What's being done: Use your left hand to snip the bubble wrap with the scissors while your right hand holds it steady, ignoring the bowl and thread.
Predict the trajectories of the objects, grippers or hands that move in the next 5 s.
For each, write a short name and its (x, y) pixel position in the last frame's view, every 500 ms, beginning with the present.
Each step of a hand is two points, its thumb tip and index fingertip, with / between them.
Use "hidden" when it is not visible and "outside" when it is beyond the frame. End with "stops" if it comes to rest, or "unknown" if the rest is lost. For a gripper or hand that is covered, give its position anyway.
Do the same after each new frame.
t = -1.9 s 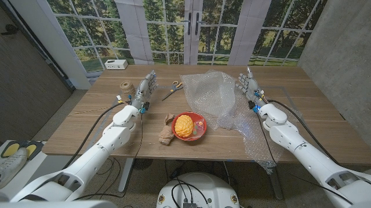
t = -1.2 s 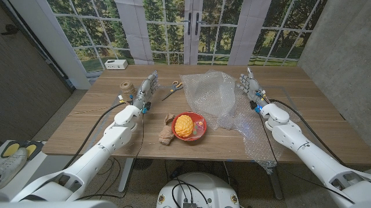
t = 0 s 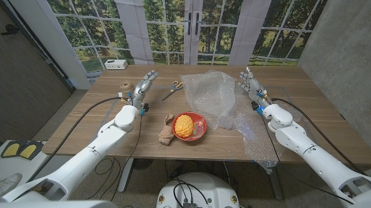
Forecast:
left robot hand: (158, 73)/(154, 70) (161, 75)/(152, 70) (160, 75)/(150, 69) (161, 74)/(152, 65) (163, 72)/(153, 62) (163, 72)/(155, 62) (164, 73)/(157, 63) (163, 75)/(157, 63) (163, 75)/(157, 60) (164, 76)/(159, 61) (166, 79)/(163, 64)

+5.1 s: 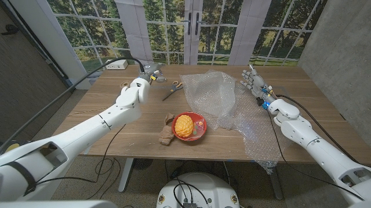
left robot hand: (166, 79)/(164, 65) (168, 81)/(166, 66) (169, 83)/(168, 69) (171, 85)/(169, 70) (173, 86)/(170, 72) (175, 88)/(171, 74) (176, 89)/(172, 76) (176, 89)/(174, 77) (177, 89)/(175, 78) (177, 91)/(174, 80) (177, 92)/(175, 82)

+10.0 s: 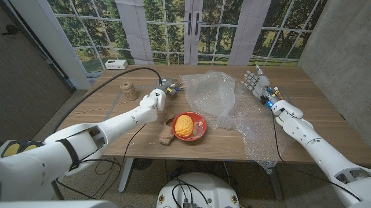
scissors with yellow and grey handles: (175, 89) (175, 89) (174, 89) (174, 89) (174, 90) (174, 90) (175, 88) (176, 79) (177, 73) (178, 70) (179, 66)
left robot hand: (176, 91)/(176, 84) (176, 92)/(176, 84) (174, 92)/(175, 85) (174, 93)/(174, 86) (173, 93)/(174, 86) (173, 93)/(174, 86) (173, 91)/(173, 84) (173, 81)/(173, 76) (174, 76)/(174, 70) (175, 73)/(175, 68) (175, 70)/(176, 65)
right robot hand: (257, 65)/(248, 72) (256, 65)/(247, 71) (256, 64)/(246, 70) (257, 64)/(247, 70) (257, 64)/(247, 71) (258, 65)/(248, 71) (259, 65)/(249, 71) (260, 65)/(249, 70) (261, 64)/(250, 69) (263, 61)/(252, 67) (265, 61)/(253, 67)

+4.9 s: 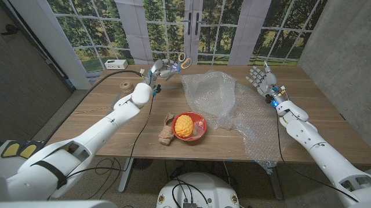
scissors with yellow and grey handles: (179, 66) (179, 65) (180, 60) (182, 57) (186, 56) (189, 53) (191, 50) (193, 49) (194, 49) (195, 48) (197, 48)
left robot hand: (175, 70)/(176, 65) (177, 69)/(176, 64) (178, 66)/(177, 61) (180, 62)/(179, 57) (181, 58)/(182, 54) (183, 55)/(184, 51) (185, 53)/(186, 49) (186, 52)/(186, 49) (186, 52)/(187, 49) stops
right robot hand: (265, 61)/(253, 67) (265, 61)/(253, 67) (265, 61)/(254, 66) (267, 61)/(254, 65) (267, 60)/(255, 65) (268, 58)/(256, 63) stops

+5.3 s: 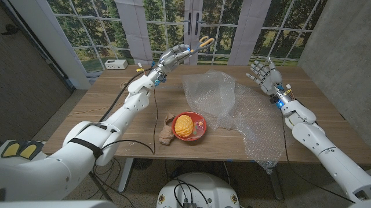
scissors with yellow and grey handles: (198, 48) (200, 49) (203, 49) (205, 50) (208, 53) (211, 58) (214, 62) (215, 64) (215, 65) (216, 66) (217, 68)
left robot hand: (190, 52)/(190, 49) (191, 53)/(191, 50) (193, 53)/(193, 50) (195, 54)/(195, 51) (198, 57)/(198, 53) (202, 61)/(202, 57) (205, 63)/(205, 59) (206, 65)/(206, 61) (206, 66)/(207, 62) (207, 67)/(208, 63) (209, 68)/(210, 64)
right robot hand: (269, 57)/(254, 61) (268, 56)/(254, 60) (269, 54)/(255, 58) (271, 52)/(258, 55) (270, 51)/(259, 53) (269, 50)/(259, 51) stops

